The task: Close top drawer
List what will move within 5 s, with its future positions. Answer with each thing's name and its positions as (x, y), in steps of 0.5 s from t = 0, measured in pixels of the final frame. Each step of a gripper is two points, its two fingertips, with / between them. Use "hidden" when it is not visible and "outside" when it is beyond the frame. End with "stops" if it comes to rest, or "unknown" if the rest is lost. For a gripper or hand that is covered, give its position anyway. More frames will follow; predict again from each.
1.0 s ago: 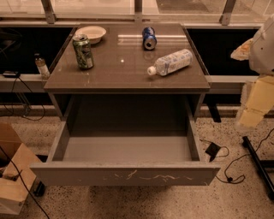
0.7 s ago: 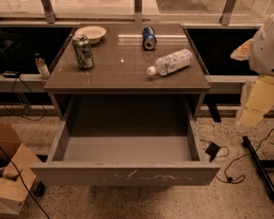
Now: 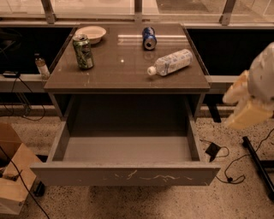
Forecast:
gray scratched drawer: (127, 139) (127, 139) (127, 139) (127, 139) (127, 139) (127, 138) (128, 136) (128, 131) (128, 122) (128, 121) (128, 119)
robot gripper with yellow fingers: (223, 100)/(226, 125) (227, 130)/(228, 137) (226, 133)/(228, 140) (209, 159)/(210, 165) (198, 180)/(200, 185) (192, 185)/(195, 191) (190, 184)/(193, 190) (190, 179)/(192, 185) (188, 172)/(191, 177) (173, 157)/(175, 161) (165, 149)/(167, 153)

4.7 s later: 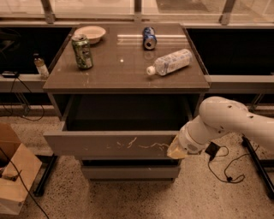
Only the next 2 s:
gray scratched drawer: (128, 120) (128, 118) (128, 115) (128, 113) (128, 110)
robot gripper with yellow fingers: (167, 152)/(169, 156) (164, 147)/(166, 151) (160, 140)/(162, 144) (157, 133)/(158, 137) (153, 125)/(154, 130)

